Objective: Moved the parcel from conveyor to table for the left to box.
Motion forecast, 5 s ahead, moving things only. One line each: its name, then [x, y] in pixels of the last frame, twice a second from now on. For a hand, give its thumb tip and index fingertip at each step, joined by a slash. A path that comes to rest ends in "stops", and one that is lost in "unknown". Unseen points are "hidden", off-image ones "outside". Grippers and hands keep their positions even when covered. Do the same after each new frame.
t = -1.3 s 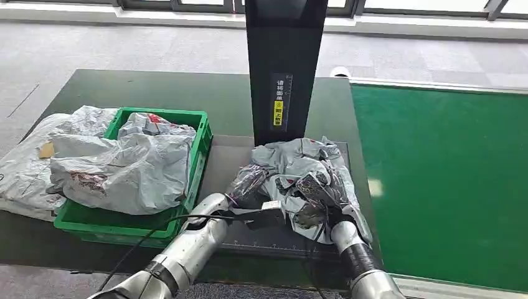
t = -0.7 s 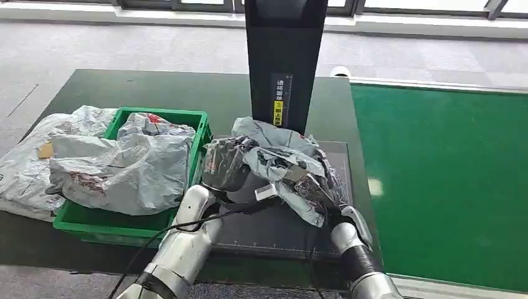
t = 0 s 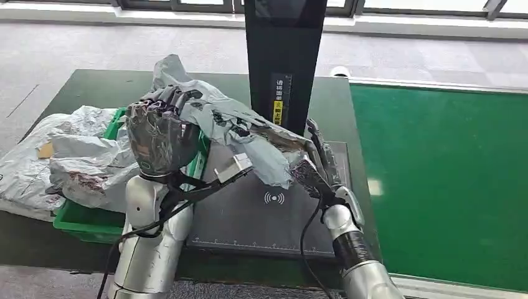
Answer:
crumpled gray plastic parcel: [231, 123] [206, 118] [182, 113] [145, 110] [103, 121] [103, 126] [113, 129] [110, 132] [107, 138] [106, 159] [107, 165]
left robot hand: [200, 113]/[197, 93] [175, 109]/[163, 90] [150, 104]/[129, 86] [99, 117]/[72, 104] [50, 142]/[18, 129] [55, 145]/[21, 125] [73, 142]/[39, 114] [52, 154]/[18, 138] [35, 164]/[1, 157] outside outside
right robot hand: [308, 145]/[310, 121] [328, 156]/[330, 137] [348, 168]/[349, 153] [348, 168]/[350, 153] [351, 168]/[352, 153] [354, 169]/[355, 154] [356, 170]/[358, 155] [356, 171]/[358, 156] [356, 172]/[358, 158] [356, 174]/[358, 161] [357, 175]/[359, 162]

